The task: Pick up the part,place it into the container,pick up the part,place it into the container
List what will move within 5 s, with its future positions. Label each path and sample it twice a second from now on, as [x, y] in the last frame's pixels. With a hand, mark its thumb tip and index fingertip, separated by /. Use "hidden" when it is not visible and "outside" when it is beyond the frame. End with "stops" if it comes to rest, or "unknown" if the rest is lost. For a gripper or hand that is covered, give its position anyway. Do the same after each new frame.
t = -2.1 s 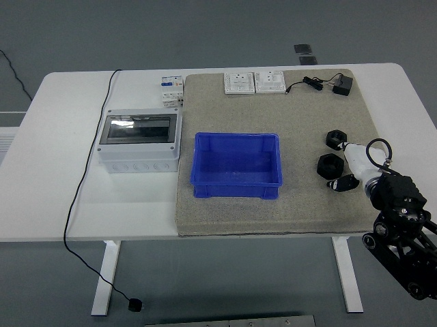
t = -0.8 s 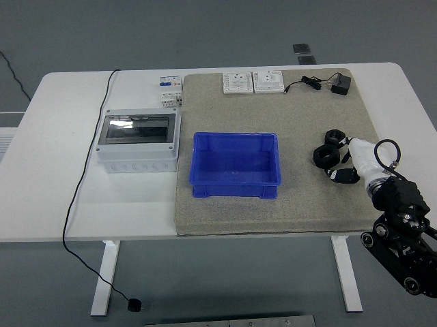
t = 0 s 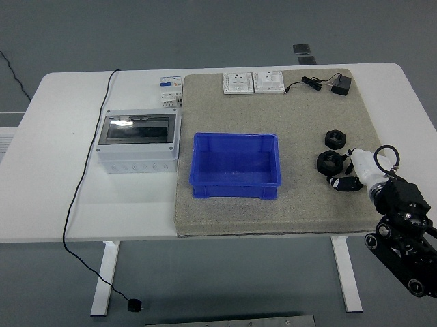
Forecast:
large black hex nut: [330, 163] [328, 162] [328, 162] [328, 162] [326, 163] [324, 148] [269, 143] [250, 166] [246, 166] [250, 163] [243, 159]
white and black robot hand: [328, 178]/[342, 159] [327, 178]/[341, 160] [319, 183]/[337, 150] [313, 177]/[331, 146] [318, 172]/[327, 149] [316, 157]/[325, 134] [265, 155]/[267, 128] [247, 176]/[247, 151] [246, 176]/[245, 151] [251, 174]/[249, 148] [255, 173]/[251, 138]

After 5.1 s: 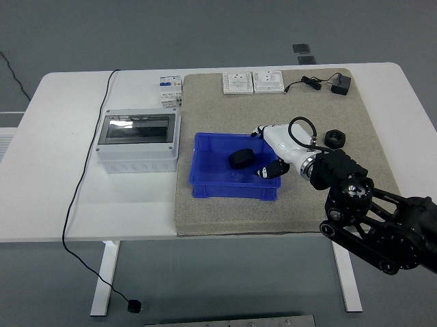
small black hex nut: [335, 140] [335, 140] [335, 140] [335, 140] [334, 140] [325, 137] [302, 127] [233, 136] [237, 144] [232, 142] [218, 144]
white and black robot hand: [255, 173]/[251, 136] [300, 136]/[307, 101] [321, 140]/[330, 110] [327, 151]/[337, 126] [326, 152]/[336, 131] [318, 147]/[326, 126] [297, 139]/[302, 114] [233, 151]/[231, 123] [236, 158]/[234, 133] [234, 156]/[231, 126] [237, 151]/[234, 118]

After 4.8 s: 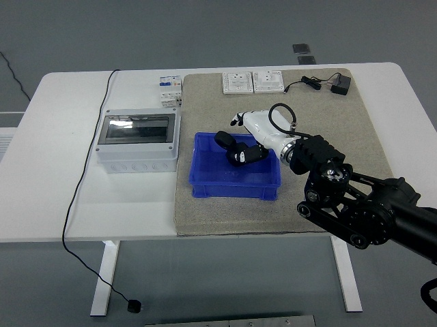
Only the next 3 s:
small black hex nut: [225, 140] [207, 151] stops
white and black robot hand: [234, 156]/[231, 124] [241, 143]/[239, 110] [290, 120]/[300, 95] [341, 138]/[346, 123] [373, 143]/[363, 125] [376, 140]/[365, 122] [388, 129]/[381, 108]

